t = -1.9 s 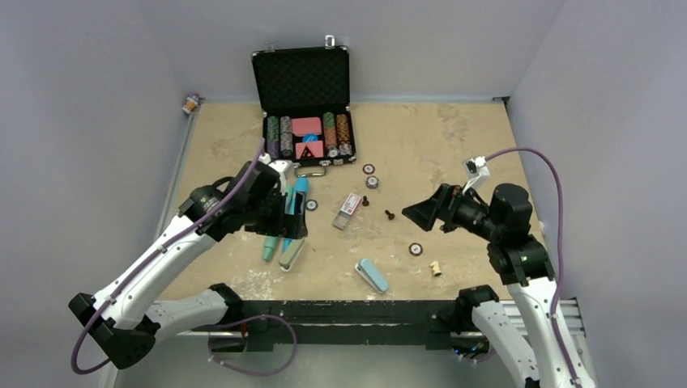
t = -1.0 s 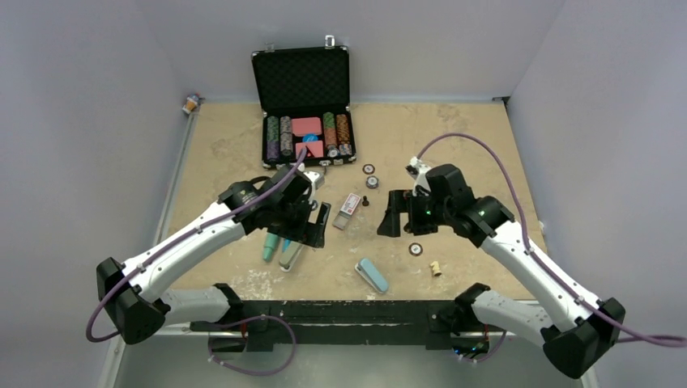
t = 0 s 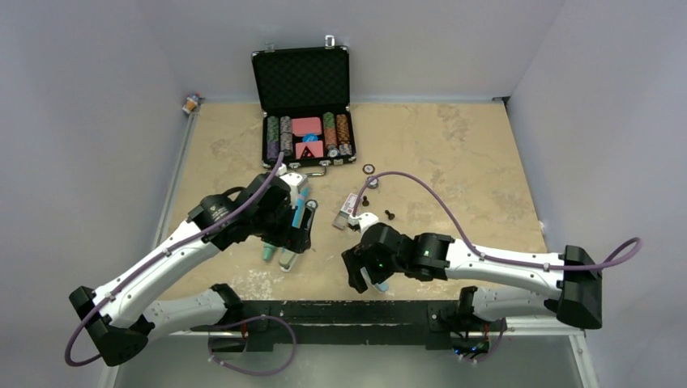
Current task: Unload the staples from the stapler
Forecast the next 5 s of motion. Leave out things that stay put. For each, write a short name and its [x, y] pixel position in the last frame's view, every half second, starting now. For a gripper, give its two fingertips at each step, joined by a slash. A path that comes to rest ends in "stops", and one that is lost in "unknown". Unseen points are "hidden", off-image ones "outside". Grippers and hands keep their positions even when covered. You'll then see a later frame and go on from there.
light blue stapler: [371, 275] hidden hidden [370, 274] [345, 252] [333, 245] stops
robot's left gripper: [280, 233]/[310, 245] [271, 236]/[301, 247] [270, 235]/[300, 246] [263, 239]/[294, 249] [272, 237]/[302, 248] [281, 212]/[303, 235] [303, 211]/[318, 241] [321, 222]/[323, 252] [323, 232]/[320, 259] [325, 239]/[323, 255] [328, 240]/[326, 253]
robot's right gripper: [350, 282]/[373, 266] [355, 280]/[380, 268] [358, 288]/[381, 277] [366, 283]/[374, 279] [349, 270]/[357, 265] [330, 257]/[336, 249] stops

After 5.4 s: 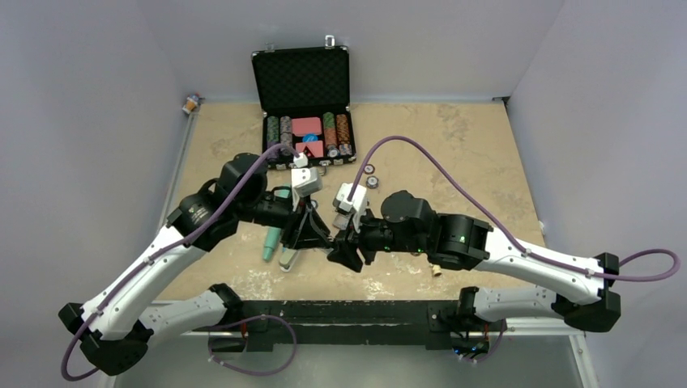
light blue stapler: [334, 245] [332, 253] [328, 244] [327, 229] [327, 222] [332, 227] [333, 235] [331, 238] [331, 234] [329, 231] [320, 223]
robot's left gripper: [330, 233]/[331, 243] [320, 231]/[324, 240] [319, 225]/[324, 231] [313, 202]/[321, 204] [312, 204]/[321, 204] [319, 212]/[328, 210] [321, 225]/[331, 223] [318, 226]/[328, 223] [318, 219]/[328, 216] [316, 213]/[326, 210] [311, 207]/[321, 204]
robot's right gripper: [328, 255]/[336, 236] [337, 229]/[355, 205] [339, 204]/[361, 189] [348, 192]/[371, 187] [343, 195]/[364, 192] [340, 202]/[357, 201] [332, 204]/[341, 202] [333, 223]/[334, 222] [336, 232]/[336, 232] [336, 235]/[336, 234] [329, 235]/[346, 230]

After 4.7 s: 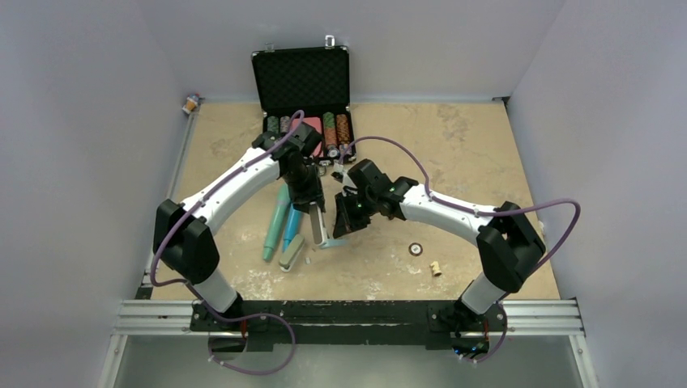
light blue stapler: [327, 229] [312, 217] [321, 205] [343, 188] [350, 171] [347, 164] [351, 162] [370, 162] [390, 156] [420, 146] [432, 147]
robot's left gripper: [314, 213]/[324, 210] [304, 201]/[314, 198] [311, 188]/[321, 185] [337, 167]/[343, 164] [343, 150]/[349, 147] [344, 146]/[349, 143] [317, 160]/[339, 152] [251, 192]/[281, 197] [235, 210]/[269, 212] [236, 231]/[271, 229] [231, 234]/[267, 234]
robot's right gripper: [335, 236]/[335, 236] [343, 196]/[368, 194] [354, 181]/[367, 179] [357, 184]/[361, 177] [350, 182]/[351, 176] [340, 187]/[340, 185] [340, 185]/[341, 183] [359, 179]/[365, 180] [382, 165]/[391, 167] [416, 154]/[424, 157] [428, 156]/[437, 158]

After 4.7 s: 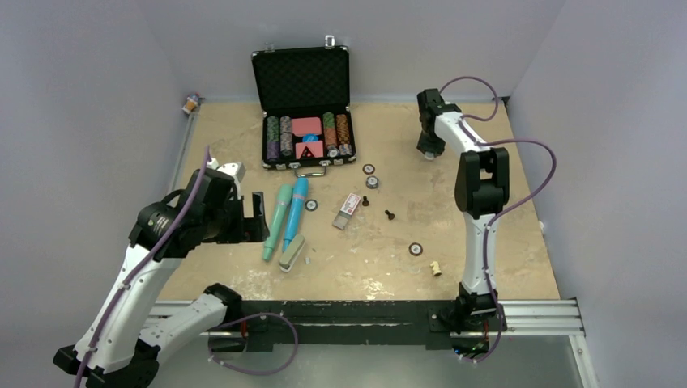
grey-green stapler: [292, 254] [292, 254] [292, 254] [292, 254] [292, 254] [295, 254] [301, 246] [302, 245] [302, 235] [312, 203] [332, 175]
robot's left gripper: [232, 233]/[268, 232] [233, 236]/[269, 235] [257, 237]/[290, 242] [272, 236]/[302, 243] [279, 248]/[305, 253] [290, 261]/[300, 261] [288, 253]/[311, 252] [290, 253]/[308, 253] [296, 253]/[305, 253] [305, 211]/[315, 211] [322, 187]/[330, 187]
robot's right gripper: [427, 153]/[435, 155] [420, 152]/[446, 159] [417, 134]/[445, 143] [384, 169]/[412, 174] [390, 169]/[417, 172] [391, 174]/[418, 176] [391, 177]/[419, 179] [393, 181]/[420, 183] [393, 183]/[420, 185] [379, 178]/[399, 180] [371, 173]/[377, 165]

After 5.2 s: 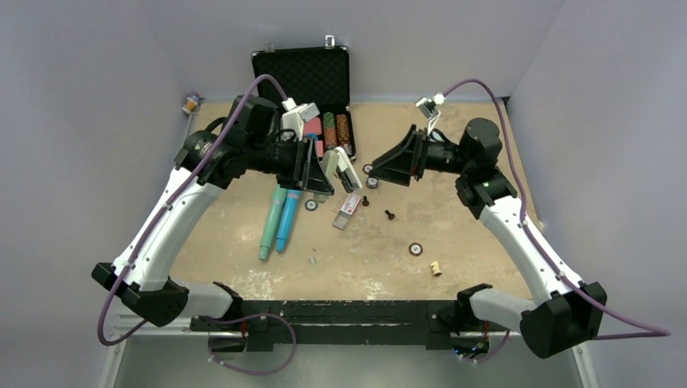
grey-green stapler: [338, 173] [344, 165] [345, 159] [344, 158] [340, 158] [333, 178] [332, 191] [334, 198] [335, 205] [325, 219] [324, 221]
robot's left gripper: [326, 189]/[333, 190] [335, 182]/[340, 183] [338, 176]/[343, 176] [338, 176]/[343, 177] [336, 176]/[342, 177] [322, 198]/[328, 201] [319, 214]/[325, 217] [320, 216]/[325, 221] [315, 234]/[321, 240] stops
robot's right gripper: [370, 172]/[373, 163] [367, 185]/[361, 170] [358, 191]/[348, 176] [354, 181]/[348, 174] [350, 179]/[348, 176] [347, 190]/[347, 185] [349, 201]/[351, 196] [359, 196]/[363, 189] [376, 178]/[376, 178] [375, 175]/[375, 175] [379, 186]/[380, 185]

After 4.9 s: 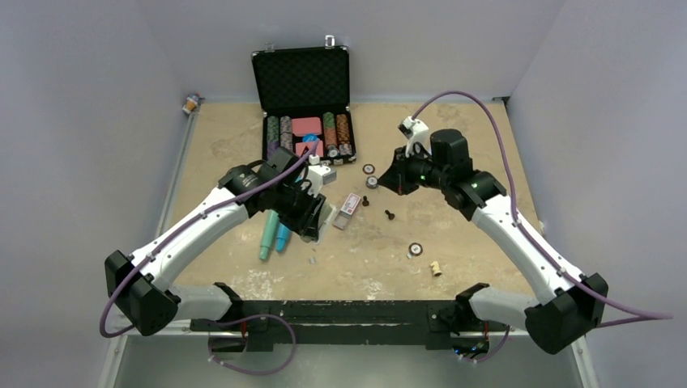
grey-green stapler: [322, 221] [332, 222] [339, 225] [342, 228] [343, 224] [356, 204] [393, 171] [412, 153] hidden hidden hidden
robot's left gripper: [310, 231]/[318, 236] [320, 232]/[326, 237] [331, 238]/[335, 242] [335, 237]/[339, 241] [329, 232]/[339, 243] [290, 223]/[312, 241] [246, 229]/[278, 241] [247, 228]/[279, 238] stops
robot's right gripper: [379, 180]/[379, 180] [364, 209]/[373, 196] [358, 208]/[359, 191] [344, 222]/[342, 211] [346, 228]/[346, 221] [359, 192]/[365, 188] [404, 147]/[413, 149] [403, 135]/[412, 139] [414, 124]/[422, 129] [422, 130]/[430, 134] [410, 138]/[418, 142]

